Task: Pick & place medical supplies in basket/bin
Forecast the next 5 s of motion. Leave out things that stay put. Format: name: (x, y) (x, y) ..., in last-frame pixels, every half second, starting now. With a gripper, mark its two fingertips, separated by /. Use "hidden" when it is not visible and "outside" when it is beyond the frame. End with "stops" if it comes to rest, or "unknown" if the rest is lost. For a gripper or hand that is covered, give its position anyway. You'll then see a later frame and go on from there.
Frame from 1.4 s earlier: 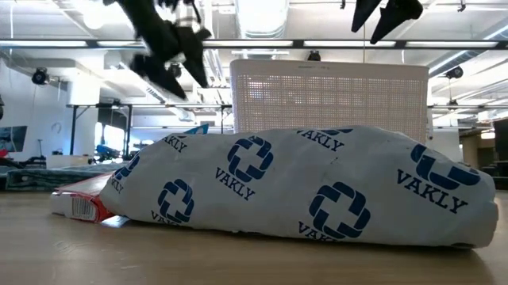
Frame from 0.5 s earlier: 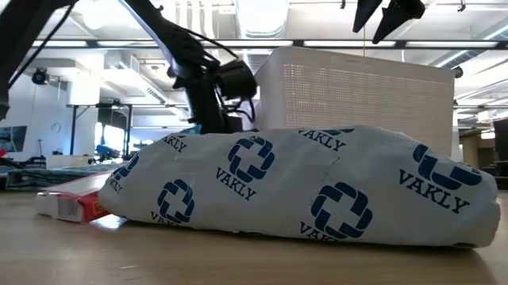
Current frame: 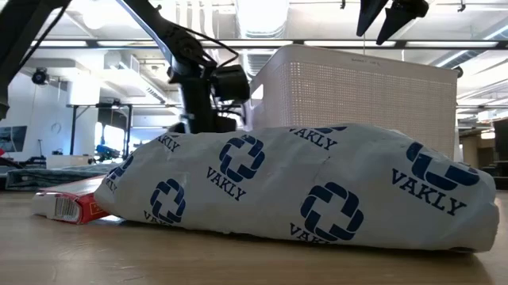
white perforated basket: (352, 123) (351, 123) (351, 123) (350, 123) (350, 123) (345, 124) (338, 124) (333, 125) (329, 127) stops
red and white medicine box: (83, 199) (83, 199) (83, 199) (83, 199) (83, 199) (72, 200) (59, 201) (51, 202) stops
robot's left gripper: (202, 171)/(213, 174) (188, 75)/(197, 68) (257, 19)/(262, 4) (261, 63)/(274, 59) (210, 56)/(225, 52) (209, 90)/(226, 75) (229, 108)/(247, 99) (199, 100)/(216, 99) (148, 108)/(170, 101) (144, 152)/(170, 148) (159, 181)/(174, 181)
robot's right gripper: (359, 37)/(377, 45) (357, 38)/(375, 43) (341, 30)/(358, 37) (353, 32)/(371, 38) (390, 57)/(418, 54) (384, 98)/(413, 97) (356, 107)/(383, 115) (361, 85)/(386, 91) (360, 56)/(383, 62) (355, 53)/(377, 60) (357, 60)/(380, 65)

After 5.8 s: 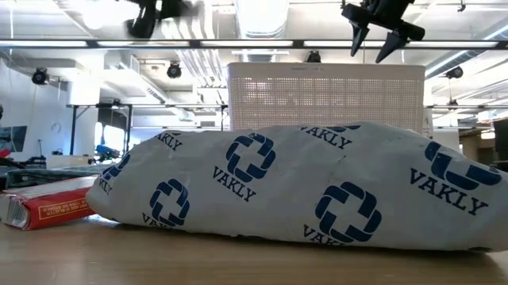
robot's left gripper: (196, 14)/(198, 10) (258, 24)/(262, 19) (247, 45)/(257, 42) (172, 69)/(187, 65) (158, 140)/(179, 129) (164, 166)/(187, 158) (156, 191)/(178, 188) (171, 76)/(178, 71) (237, 6)/outside (263, 39)/(278, 35) (249, 17)/(262, 15)
robot's right gripper: (351, 57)/(373, 63) (344, 53)/(366, 63) (346, 49)/(366, 60) (353, 52)/(374, 61) (364, 56)/(386, 64) (363, 57)/(385, 64) (363, 57)/(385, 64) (364, 58)/(386, 63) (364, 58)/(386, 63) (366, 54)/(387, 61) (365, 37)/(387, 50)

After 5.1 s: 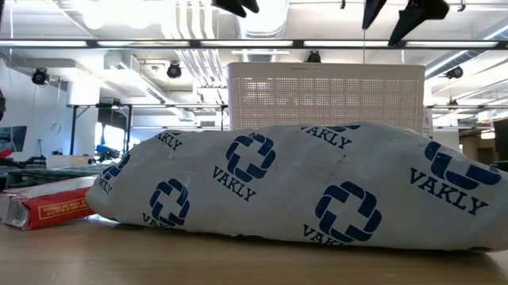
red and white medicine box: (51, 202) (51, 202) (51, 202) (51, 202) (51, 202) (51, 202) (51, 202) (41, 205) (36, 207) stops
light blue box: hidden hidden hidden hidden hidden hidden hidden hidden (278, 140) (292, 135) (288, 98)
robot's left gripper: (242, 11)/(254, 9) (186, 22)/(194, 11) (159, 90)/(162, 68) (171, 115)/(175, 96) (195, 147)/(203, 131) (208, 178)/(216, 164) (203, 186)/(212, 173) (202, 189)/(211, 178) (190, 199)/(198, 190) (197, 195)/(206, 186) (199, 164)/(207, 150)
robot's right gripper: (366, 29)/(389, 45) outside/(399, 20) (368, 64)/(411, 84) (370, 101)/(424, 138) (345, 158)/(390, 196) (329, 163)/(370, 202) (313, 170)/(353, 204) (295, 153)/(330, 191) (267, 110)/(296, 151) (271, 119)/(298, 156) (283, 113)/(296, 132)

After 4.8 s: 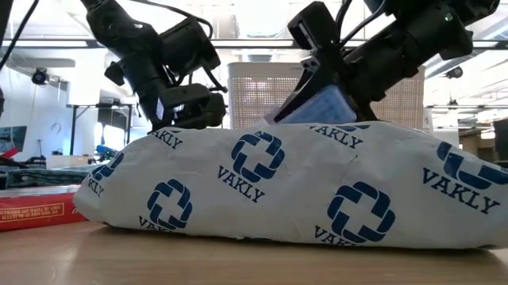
light blue box: (292, 133) (282, 45) (304, 37) hidden hidden hidden hidden hidden hidden hidden hidden
robot's left gripper: (198, 190)/(206, 181) (188, 98)/(193, 75) (185, 37)/(187, 9) (186, 57)/(190, 31) (137, 100)/(141, 81) (31, 126)/(49, 125) outside outside outside outside outside
robot's right gripper: (279, 124)/(294, 144) (281, 43)/(289, 66) (305, 8)/(314, 23) (311, 80)/(327, 89) (311, 62)/(333, 69) (313, 17)/(335, 28) (314, 21)/(335, 32) (314, 26)/(336, 35) (314, 29)/(334, 39) stops

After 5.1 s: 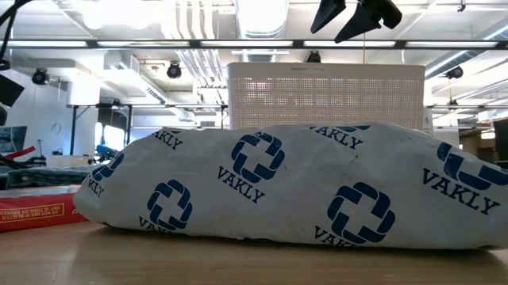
white VAKLY package: (303, 186) (303, 186) (303, 186) (303, 186) (303, 186) (303, 186) (303, 186) (303, 186) (303, 186) (303, 186) (338, 191)
red and white medicine box: (36, 207) (36, 207) (36, 207) (36, 207) (36, 207) (36, 207) (36, 207) (36, 207) (36, 207) (47, 211) (155, 200)
white pill bottle with red label: hidden (30, 152) hidden hidden (266, 54) hidden hidden hidden hidden hidden hidden
robot's left gripper: outside outside/(23, 142) (134, 25)/(152, 5) outside (254, 50)/(260, 28) (259, 51)/(270, 29) (188, 34)/(189, 5) (79, 114)/(93, 83) (30, 171)/(53, 145) (20, 213)/(45, 209) (150, 193)/(166, 187)
robot's right gripper: (314, 32)/(335, 41) (314, 30)/(335, 41) outside/(339, 4) outside outside outside outside/(351, 6) outside/(350, 10) outside/(348, 17) (316, 13)/(347, 57) (315, 19)/(347, 62)

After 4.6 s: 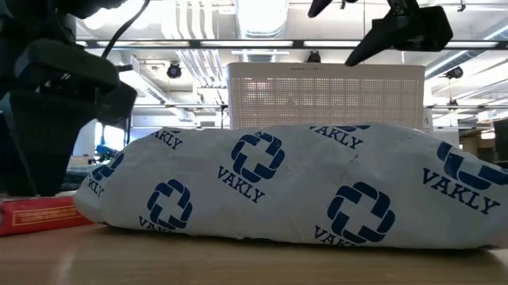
white VAKLY package: (303, 186) (347, 192) (356, 193) stops
red and white medicine box: (49, 212) (182, 197) (208, 194) (208, 194) (208, 194) (203, 193) (206, 185) (216, 173) (234, 136) (288, 38) (353, 55)
robot's left gripper: (28, 216)/(50, 212) (176, 187)/(189, 181) (183, 171)/(189, 167) (139, 162)/(145, 158) (138, 170)/(144, 167) (141, 174)/(147, 171) (141, 179)/(147, 176) (148, 176)/(154, 173) (157, 163)/(163, 159) (178, 129)/(184, 124) (192, 124)/(197, 118)
robot's right gripper: (317, 19)/(349, 63) (314, 22)/(349, 65) (306, 69)/(351, 108) (251, 124)/(288, 153) (252, 149)/(278, 167) (245, 175)/(265, 189) (244, 161)/(256, 171) (249, 167)/(249, 167) (251, 101)/(251, 101) outside (344, 39)/(344, 40)

